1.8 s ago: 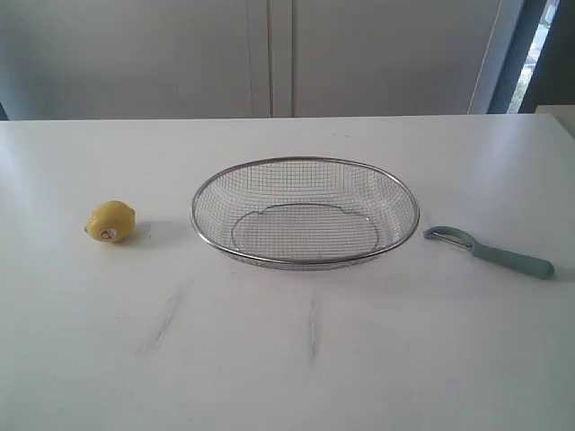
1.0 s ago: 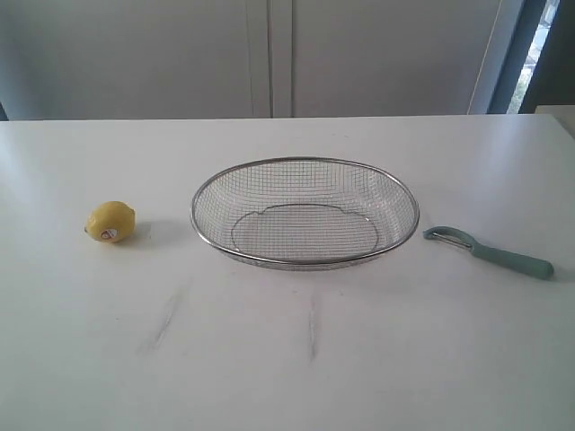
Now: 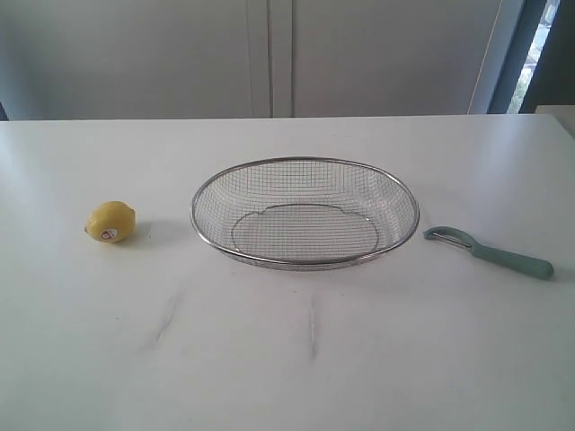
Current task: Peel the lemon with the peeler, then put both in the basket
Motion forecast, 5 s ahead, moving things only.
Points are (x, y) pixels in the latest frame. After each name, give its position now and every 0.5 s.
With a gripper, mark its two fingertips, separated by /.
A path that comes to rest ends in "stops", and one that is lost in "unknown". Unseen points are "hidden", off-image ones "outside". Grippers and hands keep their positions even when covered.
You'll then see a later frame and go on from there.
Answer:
robot's right gripper: outside outside outside outside outside outside outside outside outside outside (558, 238)/(558, 238)

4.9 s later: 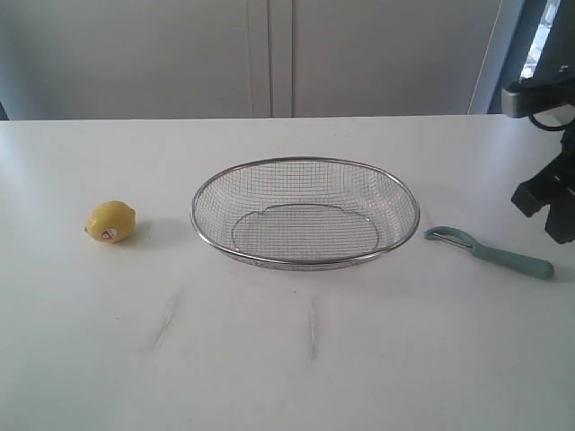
robot's right gripper: (555, 239)/(555, 239) (557, 216)/(557, 216) (543, 229)/(557, 185) (529, 254)/(536, 209) (513, 243)/(521, 200) (511, 238)/(519, 195) (496, 225)/(510, 185) (501, 204)/(508, 192) (523, 204)/(523, 204) (513, 241)/(521, 222) (516, 261)/(528, 227)

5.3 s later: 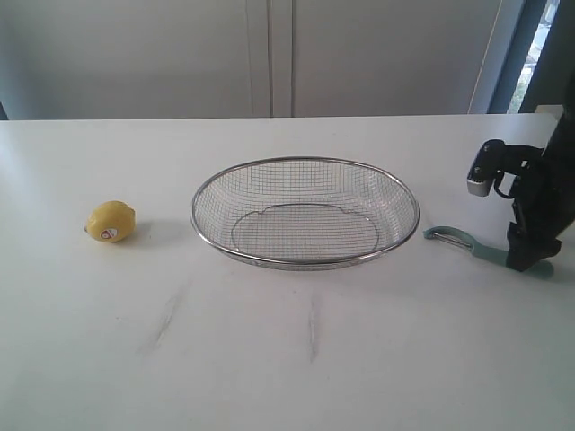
teal peeler: (490, 252) (490, 252) (491, 251) (496, 237) (495, 204) (495, 172) (483, 166) (464, 155) (460, 153) stops
robot's right gripper: (513, 270)/(524, 237) (504, 280)/(514, 250) (511, 279)/(515, 265) (509, 259)/(522, 250) (498, 197)/(514, 190) (498, 193)/(515, 185) (472, 201)/(488, 193) (456, 189)/(472, 183) stops

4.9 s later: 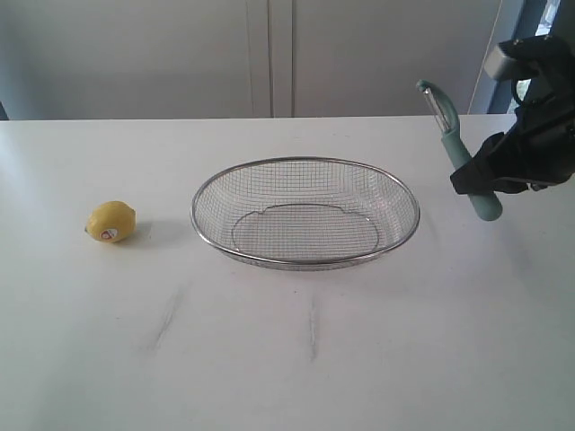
yellow lemon: (111, 222) (111, 222) (111, 222) (111, 222) (111, 222) (111, 222) (111, 222) (111, 220) (110, 220) (107, 222) (165, 185)
robot's left gripper: outside outside outside (55, 237)/(57, 238) (65, 213)/(67, 215) (74, 166)/(87, 202) (100, 183)/(113, 231) (108, 196)/(122, 241) (116, 206)/(130, 251) (110, 214)/(117, 251) (101, 205)/(121, 235)

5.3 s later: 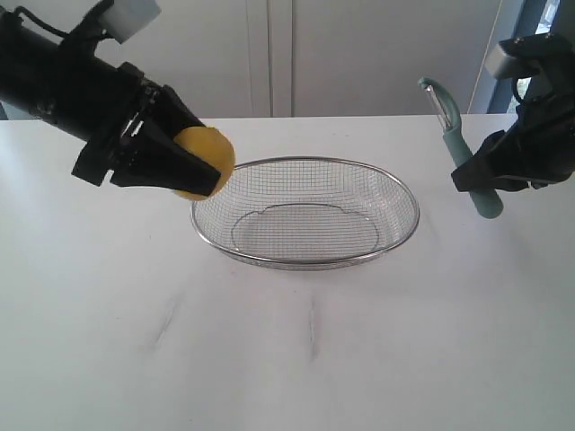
yellow lemon: (199, 163) (222, 130) (230, 136) (201, 154) (180, 155) (176, 147) (182, 144) (186, 142) (189, 141) (192, 139) (199, 137)
teal peeler: (461, 149) (461, 148) (459, 148) (434, 154) (376, 189) (324, 220) (304, 216) (284, 216) (265, 218) (246, 221) (234, 222)
robot's left gripper: (218, 157)/(214, 186) (247, 122)/(242, 150) (253, 127)/(249, 152) (231, 152)/(225, 191) (195, 128)/(199, 183) (195, 127)/(200, 182) (197, 114)/(207, 163) (203, 122)/(213, 168) (197, 114)/(211, 159) (202, 129)/(219, 169) (209, 125)/(226, 164)
robot's right gripper: (457, 184)/(474, 179) (457, 184)/(474, 179) (452, 179)/(470, 177) (425, 190)/(441, 193) (354, 218)/(369, 219) (311, 264)/(326, 266) (302, 265)/(317, 267) (236, 258)/(253, 265) (218, 253)/(235, 261) (217, 250)/(234, 258) (218, 247)/(236, 255)

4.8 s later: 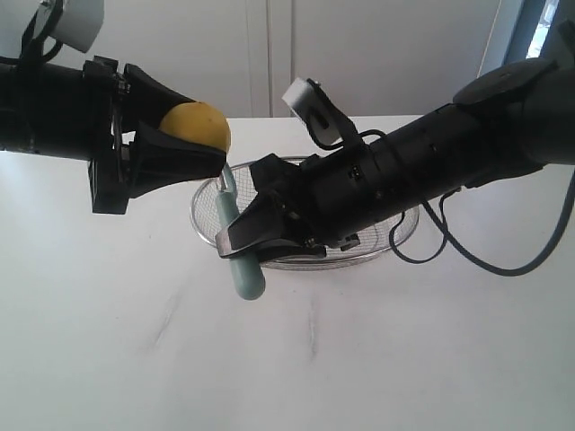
teal peeler: (234, 223) (235, 220) (237, 212) (237, 203) (237, 200) (244, 182) (258, 179) (268, 162) (287, 126) (265, 178) (250, 207)
robot's right gripper: (218, 248)/(236, 256) (219, 245)/(237, 253) (221, 242)/(239, 250) (221, 232)/(239, 240) (222, 230)/(240, 238) (227, 212)/(246, 219) (246, 212)/(265, 219) (249, 189)/(268, 196) (307, 171)/(329, 169) (286, 249)/(306, 253) (232, 232)/(249, 241)

